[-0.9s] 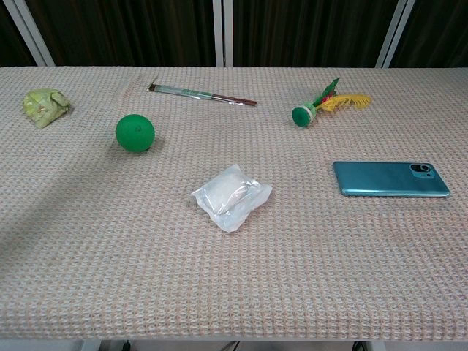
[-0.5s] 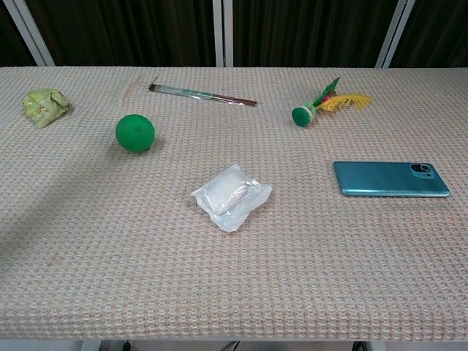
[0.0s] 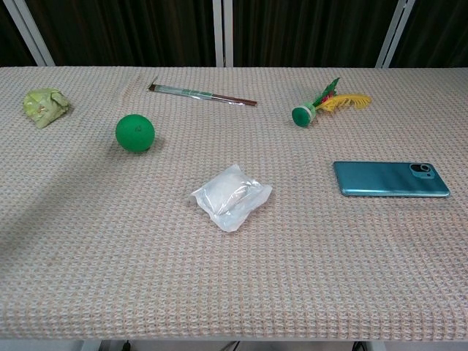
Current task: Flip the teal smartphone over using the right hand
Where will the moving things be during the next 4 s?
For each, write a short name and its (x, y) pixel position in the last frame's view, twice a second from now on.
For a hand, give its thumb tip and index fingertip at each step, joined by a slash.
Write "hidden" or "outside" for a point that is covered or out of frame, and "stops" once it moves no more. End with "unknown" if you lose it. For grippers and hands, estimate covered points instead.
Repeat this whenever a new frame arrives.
teal smartphone: (391, 179) (391, 179) (391, 179) (390, 178) (385, 175) (381, 168) (379, 153) (378, 145) (374, 139)
black and silver robot hand: outside (420, 202)/(404, 117) (407, 203)/(386, 127) (400, 200)/(375, 134) (395, 193)/(371, 139) (392, 182)/(368, 145) (397, 155)/(369, 137) (395, 141)/(374, 128) (394, 126)/(368, 100)

